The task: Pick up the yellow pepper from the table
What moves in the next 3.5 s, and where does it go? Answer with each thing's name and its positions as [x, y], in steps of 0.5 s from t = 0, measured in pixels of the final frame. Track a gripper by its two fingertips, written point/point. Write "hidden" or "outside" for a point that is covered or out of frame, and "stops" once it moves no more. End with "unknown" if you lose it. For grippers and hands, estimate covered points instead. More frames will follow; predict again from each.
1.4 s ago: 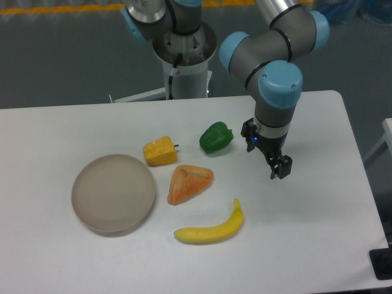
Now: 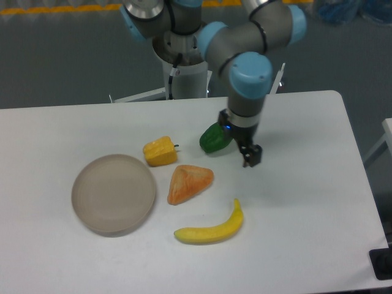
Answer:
yellow pepper: [160, 151] [160, 151] [160, 151] [165, 150] [171, 149] [186, 147] [233, 146] [269, 145]
gripper: [247, 164]/[228, 140] [194, 155]/[179, 130] [175, 157]/[164, 131] [167, 164]/[157, 138] [163, 154]/[163, 153] [186, 144]/[185, 143] [239, 142]/[238, 141] [278, 147]/[277, 147]

